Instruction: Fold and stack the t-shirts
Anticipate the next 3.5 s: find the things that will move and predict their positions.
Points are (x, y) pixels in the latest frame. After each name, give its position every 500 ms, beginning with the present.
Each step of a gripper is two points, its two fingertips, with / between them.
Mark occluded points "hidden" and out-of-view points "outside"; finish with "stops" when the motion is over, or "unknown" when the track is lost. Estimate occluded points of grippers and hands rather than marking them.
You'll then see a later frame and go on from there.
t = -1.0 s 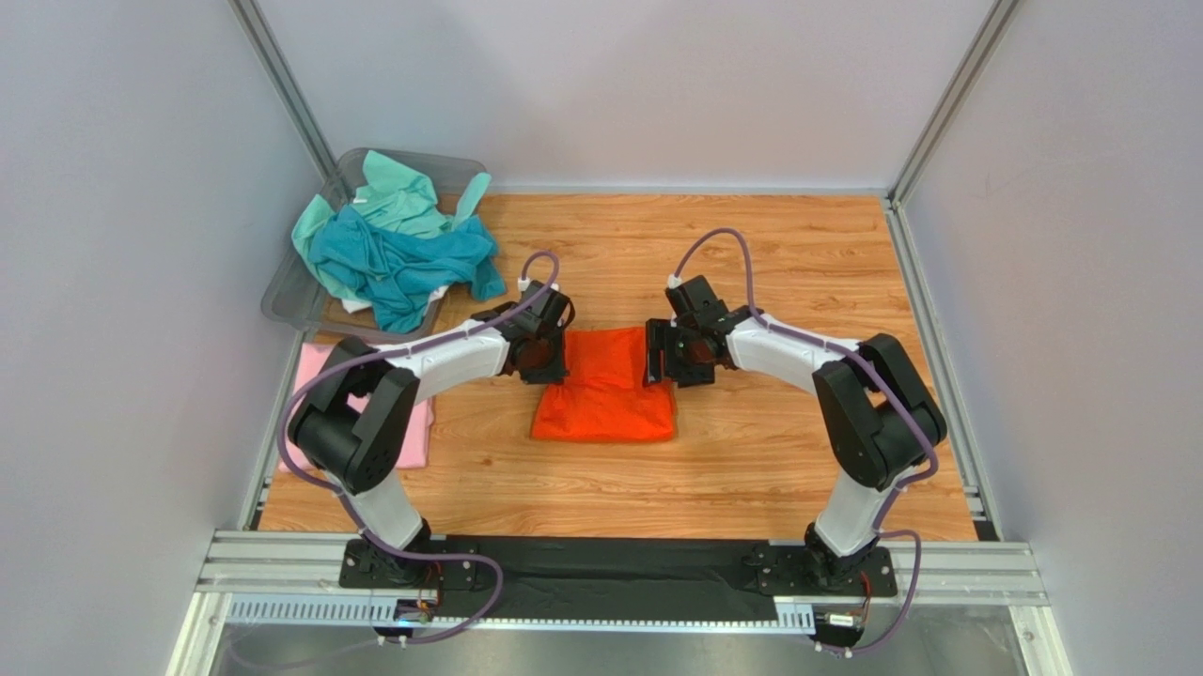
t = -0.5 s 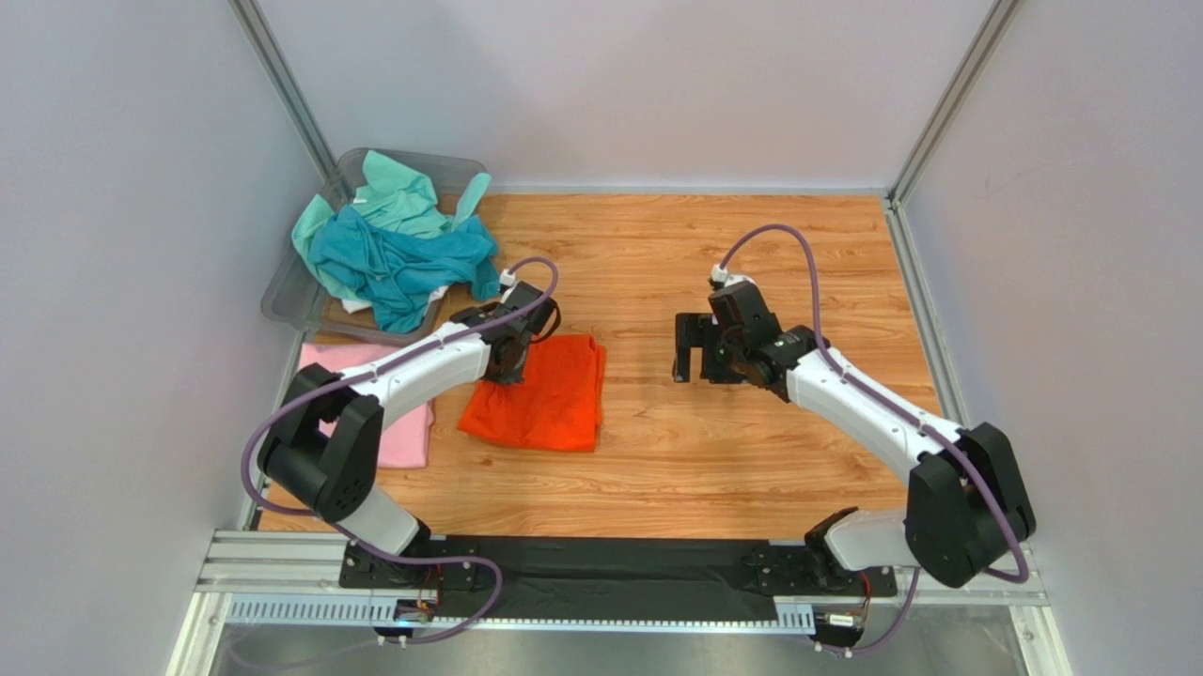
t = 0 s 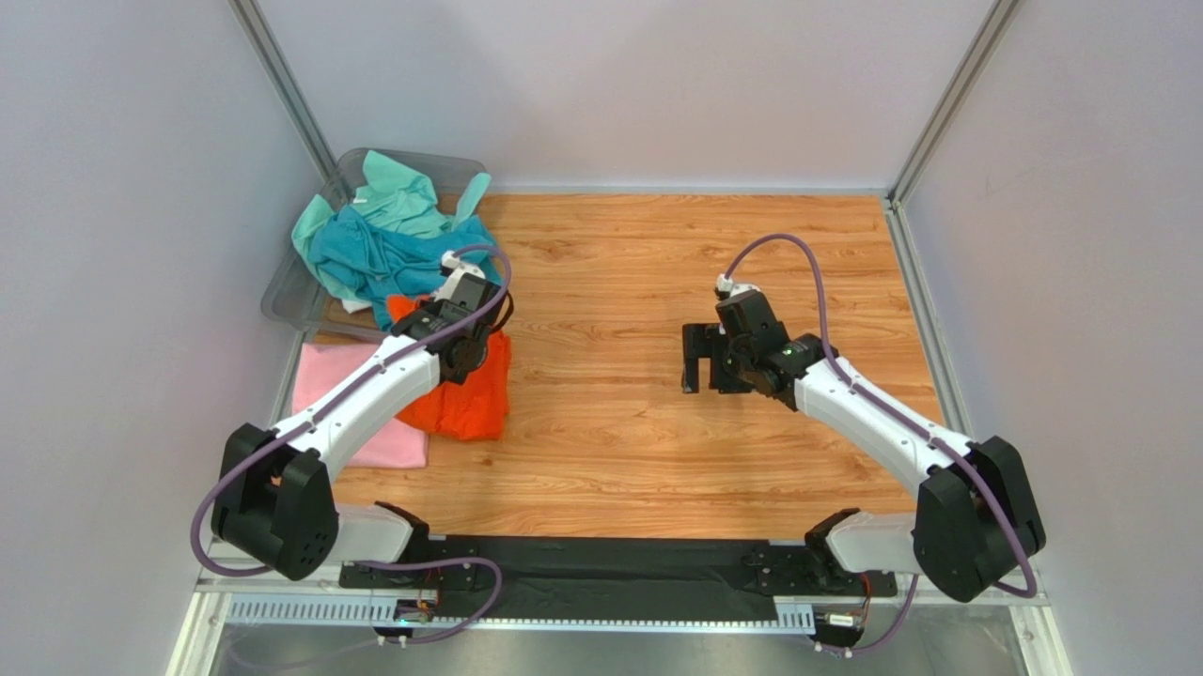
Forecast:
folded orange t-shirt: (453, 377) (410, 383) (389, 387) (389, 401) stops
robot's left gripper: (419, 351)/(419, 351) (381, 356)/(381, 356) (345, 364)/(345, 364) (301, 371)/(325, 373) (274, 377)/(332, 363) (338, 368)/(390, 340) (426, 355)/(472, 336) (439, 350)/(483, 334)
robot's right gripper: (685, 381)/(738, 379) (688, 384)/(741, 383) (690, 388)/(742, 387) (690, 391)/(742, 389) (691, 391)/(743, 389) (690, 391)/(742, 390) (708, 360)/(762, 364) (729, 351)/(783, 363)

